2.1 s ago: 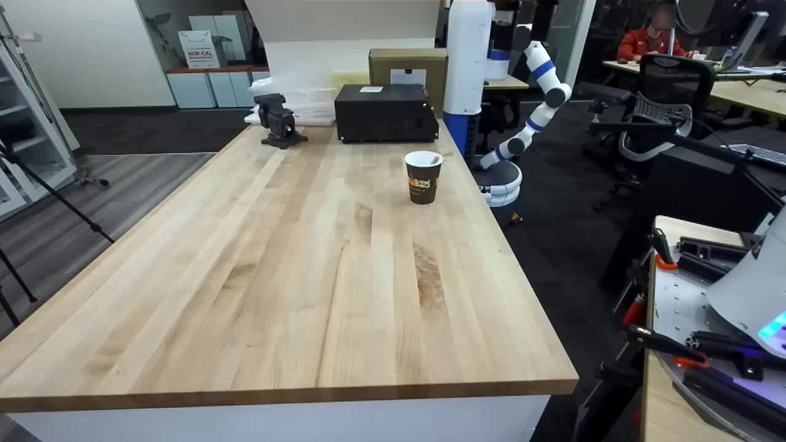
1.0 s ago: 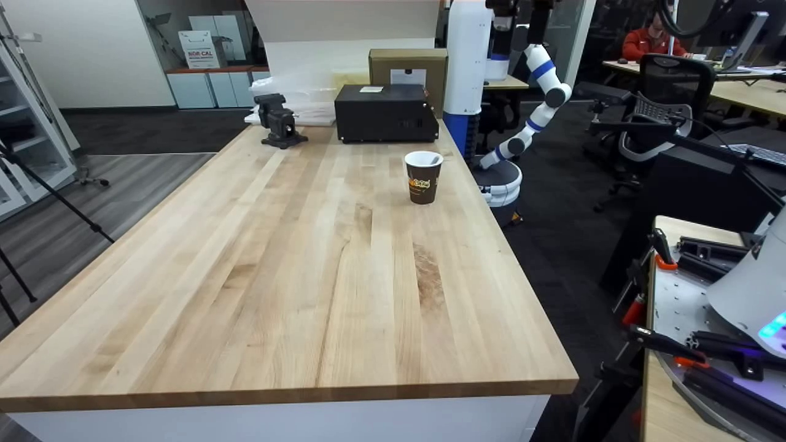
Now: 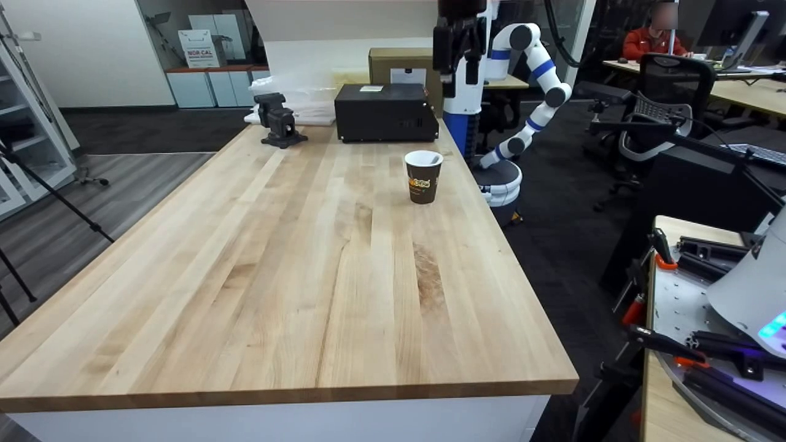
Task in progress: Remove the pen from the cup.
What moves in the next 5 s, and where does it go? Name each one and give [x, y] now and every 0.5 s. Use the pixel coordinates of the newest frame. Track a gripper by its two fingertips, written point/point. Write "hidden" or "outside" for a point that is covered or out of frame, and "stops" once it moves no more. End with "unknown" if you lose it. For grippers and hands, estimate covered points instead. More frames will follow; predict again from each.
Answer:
gripper: [470, 85]/[450, 98] [468, 120]/[448, 135] [457, 131]/[437, 145] [459, 170]/[441, 187] [455, 166]/[438, 183] [442, 146]/[426, 161] [438, 151]/[426, 162] [433, 159]/[428, 164] [428, 156]/[425, 158] [434, 152]/[423, 163] [442, 142]/[425, 159]

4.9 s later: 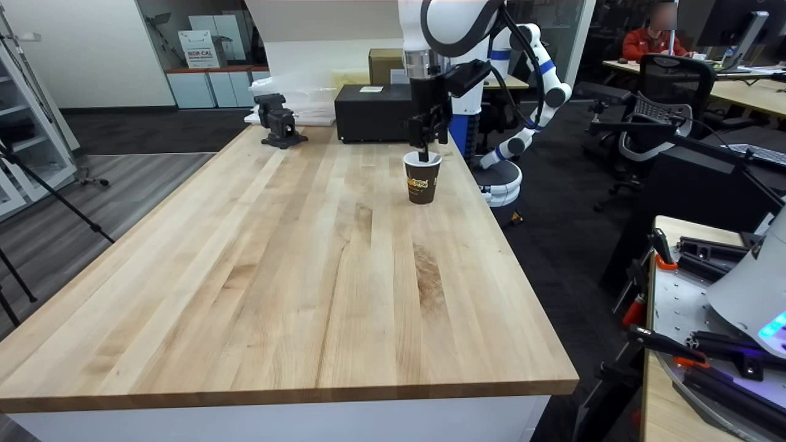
grey marker pen with black cap: [427, 177] [427, 177] [427, 177] [427, 177] [427, 177] [424, 178] [422, 179] [420, 173] [420, 153] [409, 133] [413, 164]
gripper: [442, 144]/[425, 160] [440, 143]/[430, 153] [451, 138]/[436, 153] [452, 141]/[436, 154] [448, 147]/[433, 158] [444, 156]/[437, 161] [439, 164]/[437, 166] [436, 161]/[434, 162] [438, 138]/[436, 140] [434, 101]/[432, 103] [426, 122]/[425, 123]

